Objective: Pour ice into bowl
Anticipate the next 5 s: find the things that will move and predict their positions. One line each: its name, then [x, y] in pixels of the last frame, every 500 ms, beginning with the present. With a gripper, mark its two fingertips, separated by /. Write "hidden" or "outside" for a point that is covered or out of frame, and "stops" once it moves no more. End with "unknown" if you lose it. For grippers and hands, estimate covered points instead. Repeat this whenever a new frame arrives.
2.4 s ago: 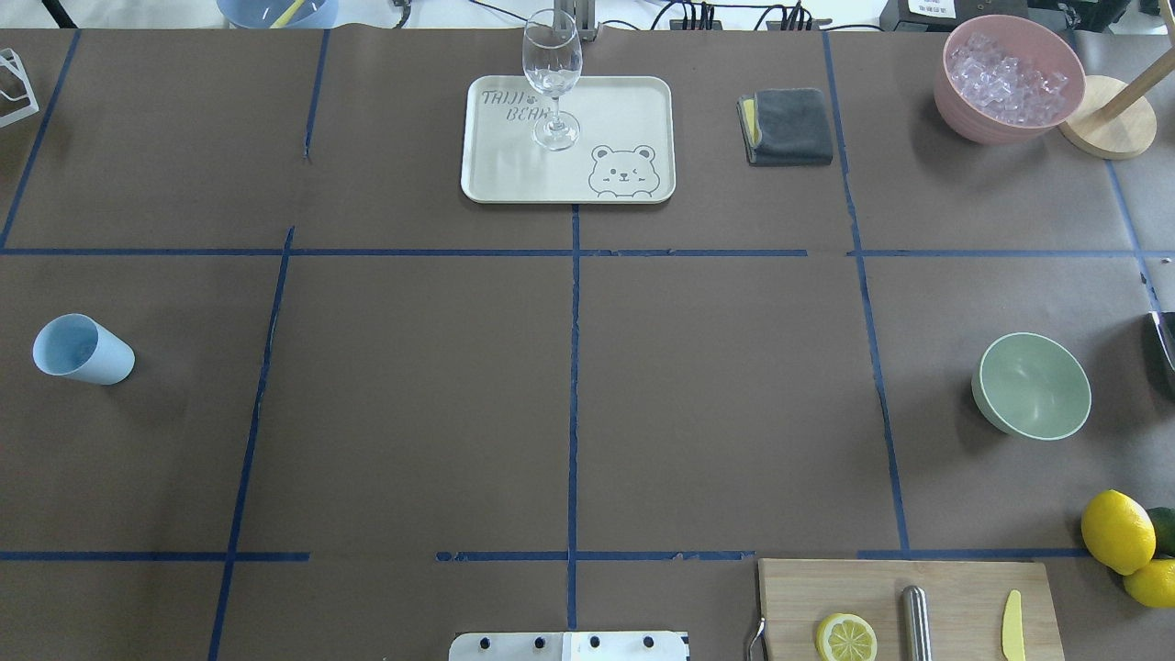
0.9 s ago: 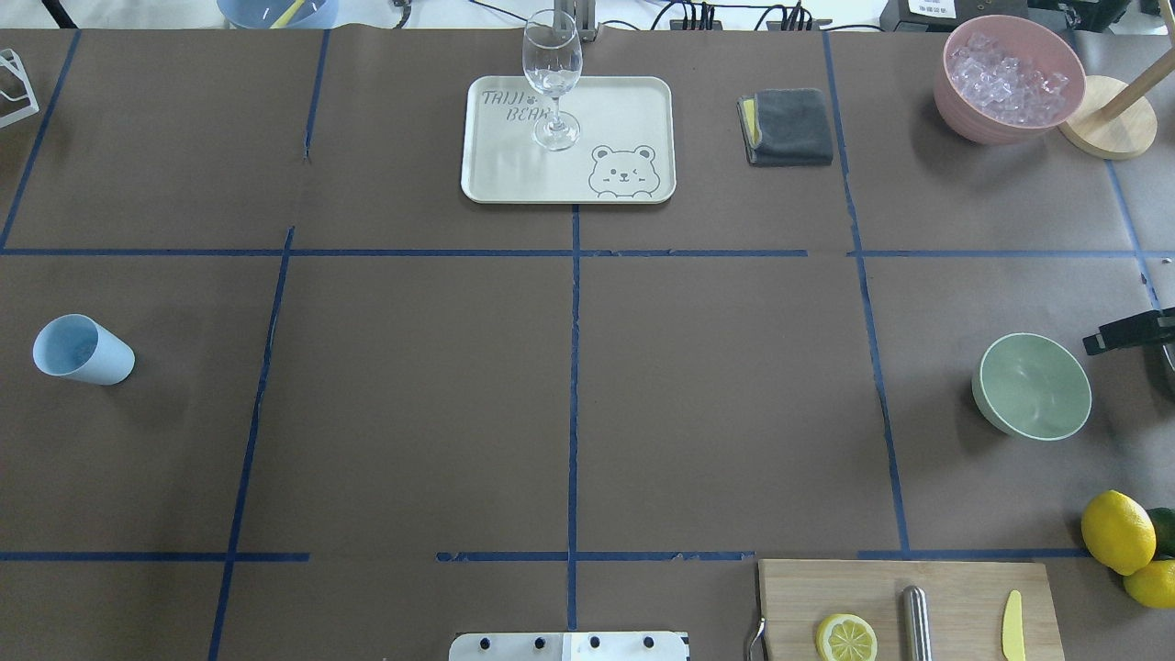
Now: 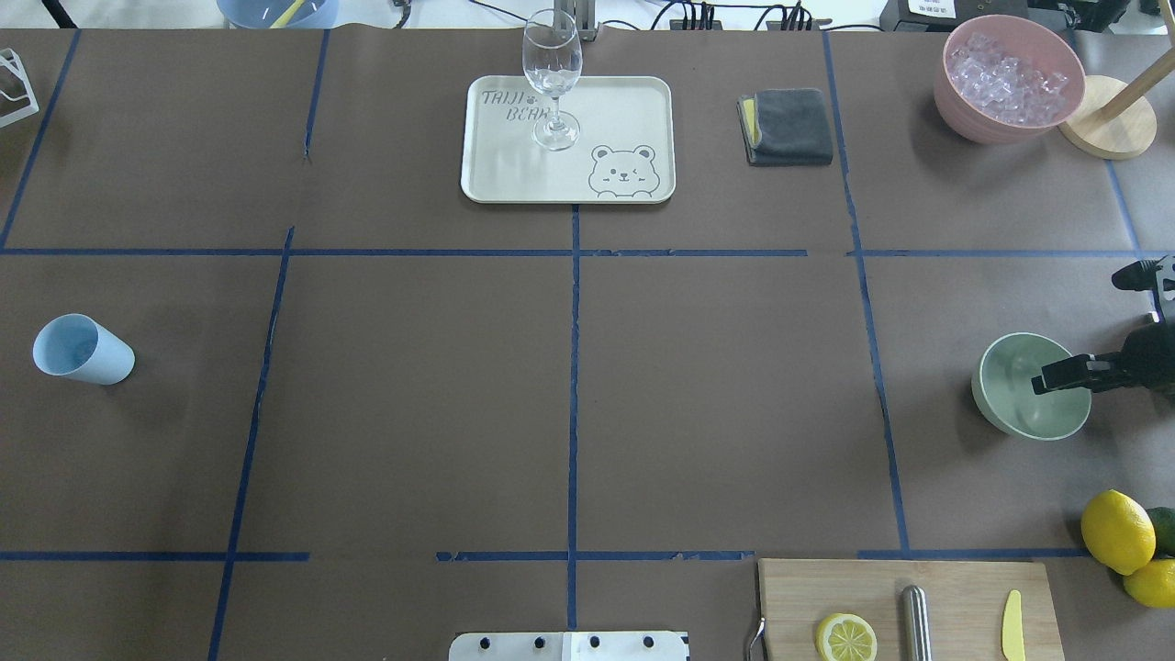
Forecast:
green bowl: [1030, 386] [1025, 388] [973, 355] [833, 317] [604, 327] [482, 345] [478, 361] [481, 370] stops
robot's right gripper: [1036, 386]/[1091, 384] [1048, 391]/[1067, 390] [1020, 372]/[1024, 373] [863, 326]/[866, 328] [645, 354]/[648, 355] [522, 368]/[526, 370] [520, 382]/[524, 384] [522, 397]/[529, 400] [504, 355]/[549, 380] [610, 324]/[674, 363] [658, 326]/[718, 363]

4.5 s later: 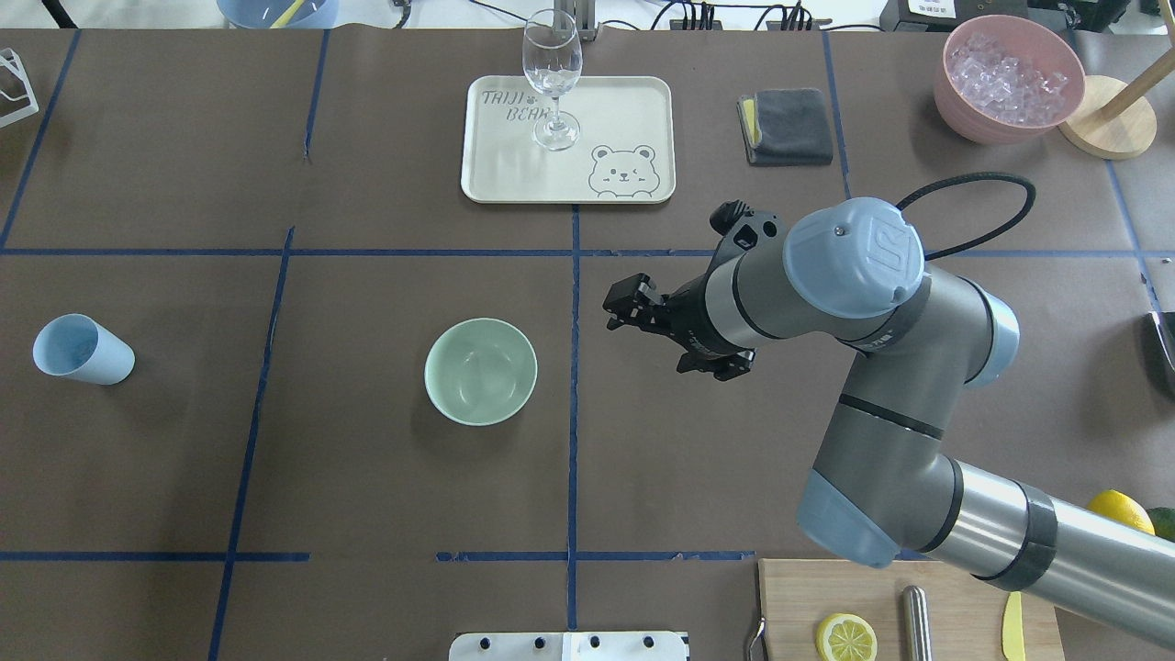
robot's left gripper: outside outside [27, 342]/[93, 340] [30, 388]/[102, 379] [2, 396]/[76, 386] [26, 387]/[98, 379] [48, 382]/[120, 376] [47, 377]/[121, 374] [41, 361]/[115, 356] [46, 349]/[120, 341] [48, 343]/[121, 335]
robot's right gripper: [615, 324]/[678, 362] [660, 326]/[719, 363] stops

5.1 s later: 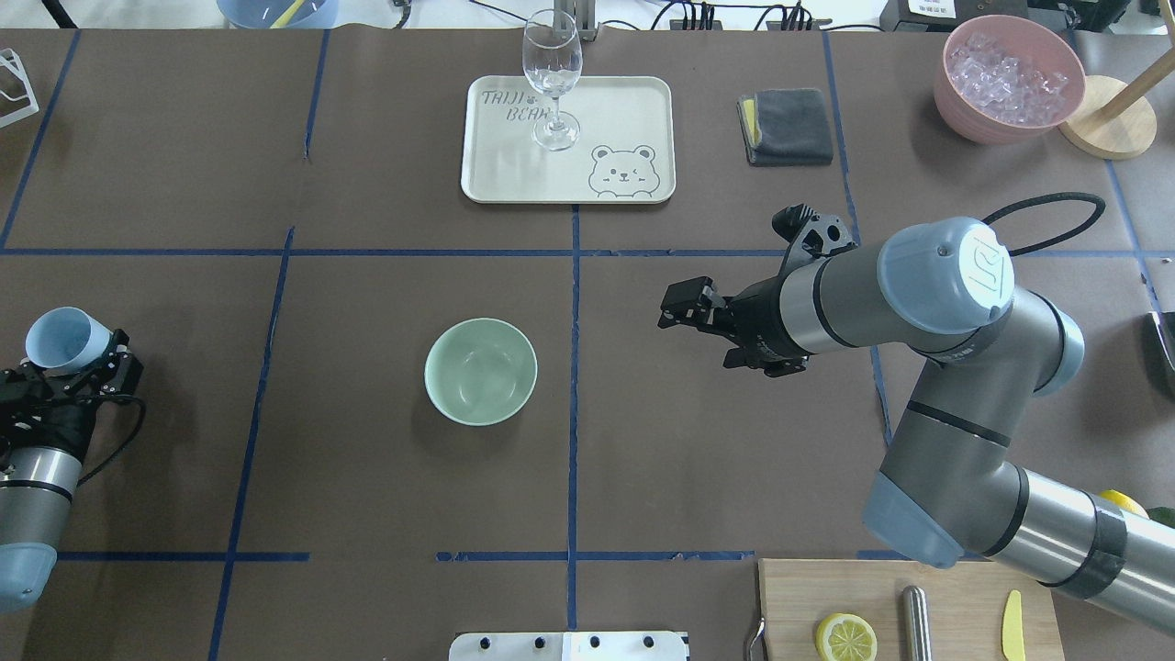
light blue cup: [75, 343] [107, 326] [139, 308] [248, 298] [359, 324] [384, 344] [398, 359] [421, 363] [431, 364] [419, 360] [416, 353]
ice cubes: hidden hidden hidden [249, 302] [357, 327] [382, 349] [401, 368] [438, 378] [467, 383] [482, 379] [487, 378]
robot's left gripper: [48, 343]/[120, 334] [56, 334]/[112, 329] [126, 299]/[182, 302] [242, 277]/[300, 295] [334, 295]/[385, 324] [364, 306]/[397, 340] [386, 325]/[402, 358] [434, 332]/[433, 365] [439, 335]/[423, 366] [429, 330]/[405, 360] [427, 325]/[398, 355]
robot's right gripper: [663, 321]/[723, 358] [662, 321]/[722, 357] [665, 320]/[724, 357] [703, 325]/[762, 362] [759, 323]/[817, 362] [783, 313]/[840, 353] [791, 309]/[848, 349] [801, 301]/[857, 342] stops

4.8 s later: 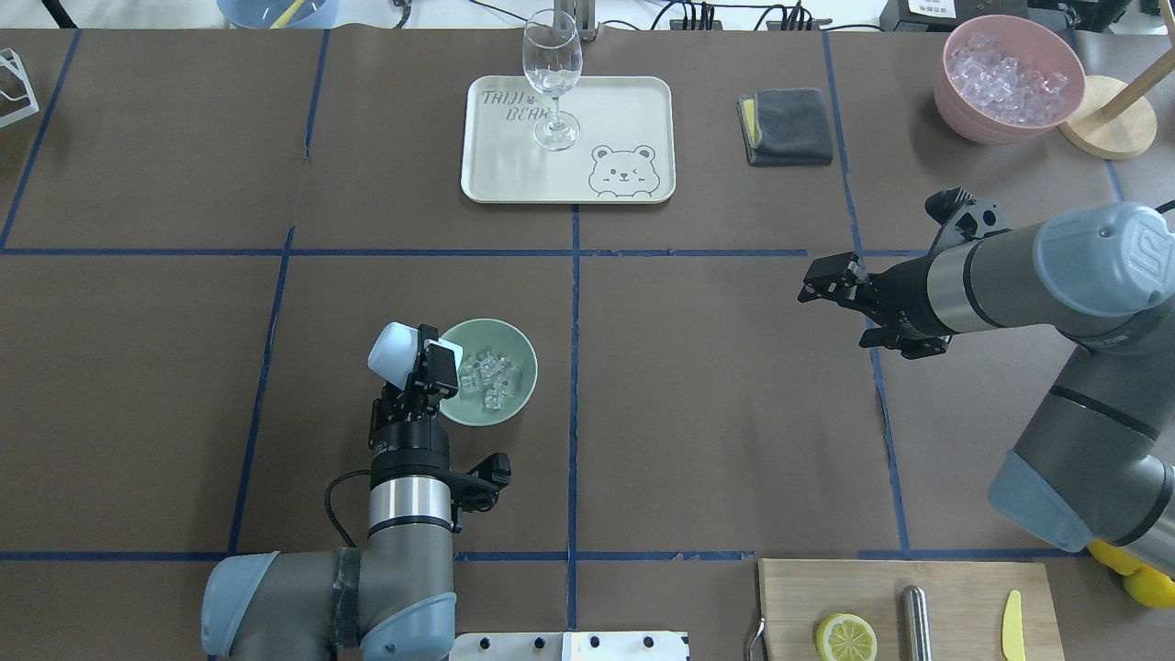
light blue cup: [415, 356] [415, 349] [403, 347] [365, 342] [293, 349] [219, 352] [160, 350] [128, 355] [111, 359] [102, 362] [99, 364]
robot's left gripper: [426, 327]/[398, 356] [428, 314]/[401, 346] [397, 309]/[401, 349] [328, 328]/[373, 356] [264, 345]/[321, 356] [189, 352]/[249, 353] [136, 350]/[197, 343] [110, 354]/[167, 341] [93, 361]/[148, 345] [83, 363]/[137, 346] [80, 365]/[133, 348]
robot's right gripper: [803, 296]/[859, 337] [801, 295]/[857, 336] [797, 291]/[852, 332] [794, 290]/[850, 329] [790, 283]/[847, 319] [778, 278]/[836, 314] [773, 275]/[831, 311] stops

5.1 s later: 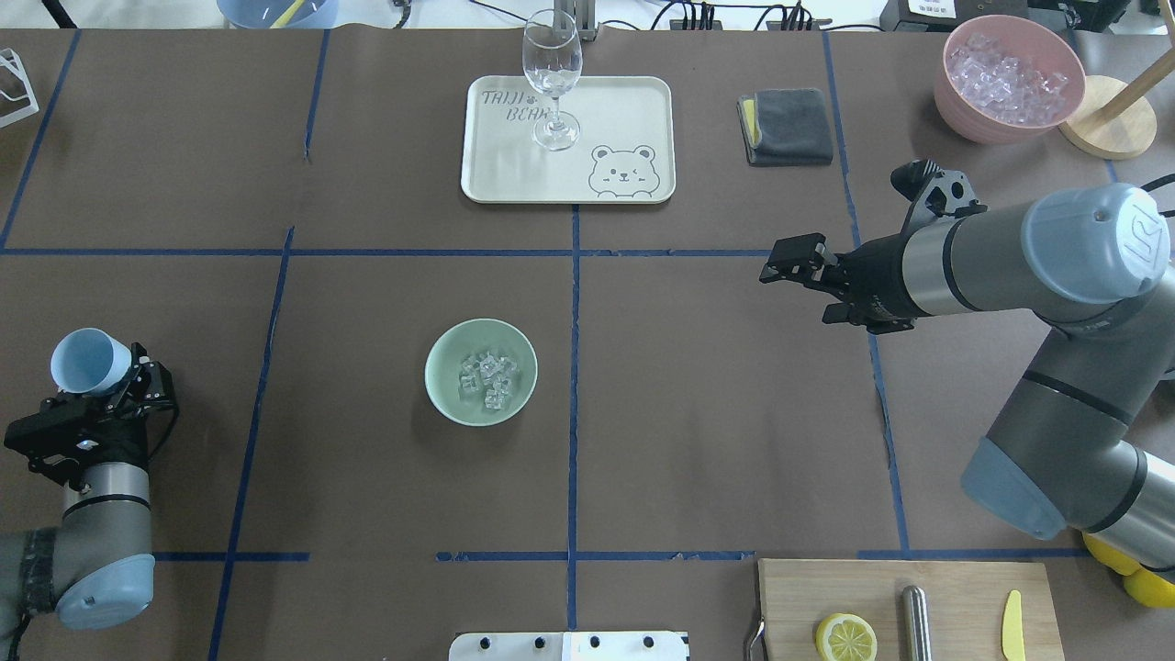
robot's left gripper: [79, 365]/[134, 348] [59, 366]/[134, 343] [38, 350]/[117, 326] [21, 309]/[105, 284] [39, 270]/[127, 258] [41, 266]/[131, 262] [43, 252]/[134, 256] [30, 241]/[120, 258] outside/[63, 261] outside outside
robot's right gripper: [764, 276]/[822, 312] [764, 275]/[821, 312] [761, 280]/[818, 317] [759, 282]/[817, 319] [758, 284]/[815, 320] [754, 283]/[812, 319] [751, 281]/[809, 318] [750, 281]/[808, 318] [734, 285]/[792, 322] [643, 312]/[708, 345] [521, 341]/[592, 368]

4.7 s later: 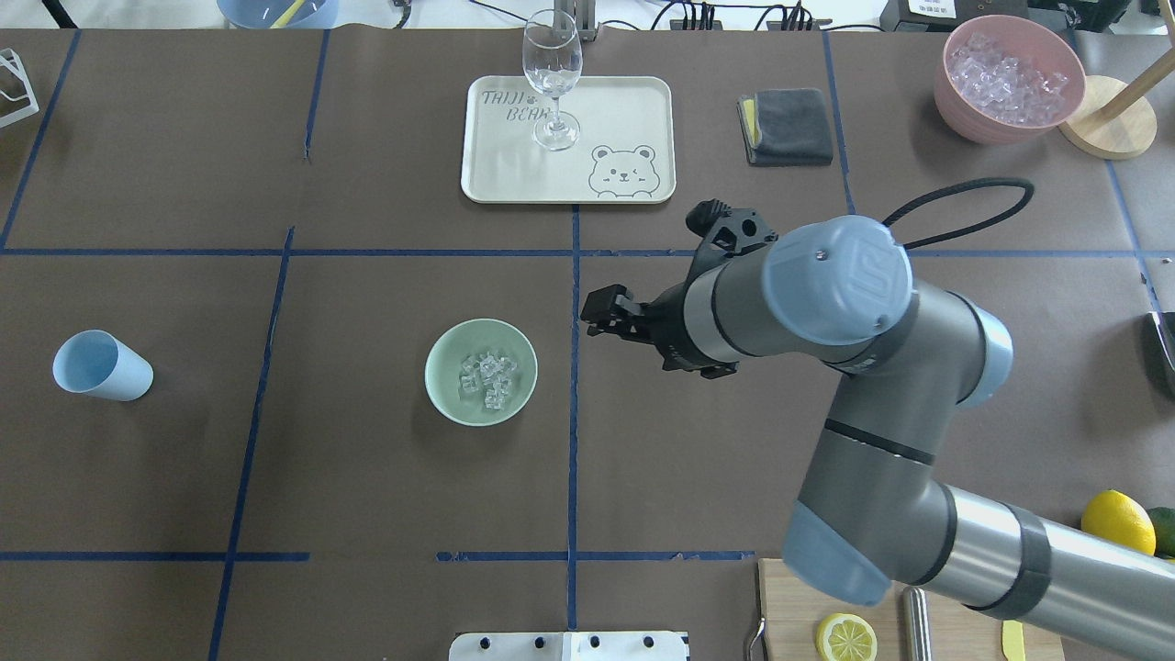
green bowl: [481, 371] [481, 371] [481, 371] [481, 371] [477, 374] [543, 362] [693, 330] [875, 313] [991, 323] [1009, 343] [990, 365]
ice cubes: [487, 378] [487, 378] [487, 378] [487, 378] [484, 381] [545, 371] [681, 344] [855, 328] [970, 338] [990, 357] [973, 376]
robot's right gripper: [594, 328]/[663, 359] [496, 344]/[567, 369] [491, 365]/[562, 376] [499, 383]/[569, 389] [515, 387]/[557, 391] [516, 368]/[519, 369] [666, 334]/[669, 334] [916, 320]/[918, 320] [1042, 336]/[1044, 337] [1041, 354]/[1043, 355] [1019, 374]/[1023, 375]

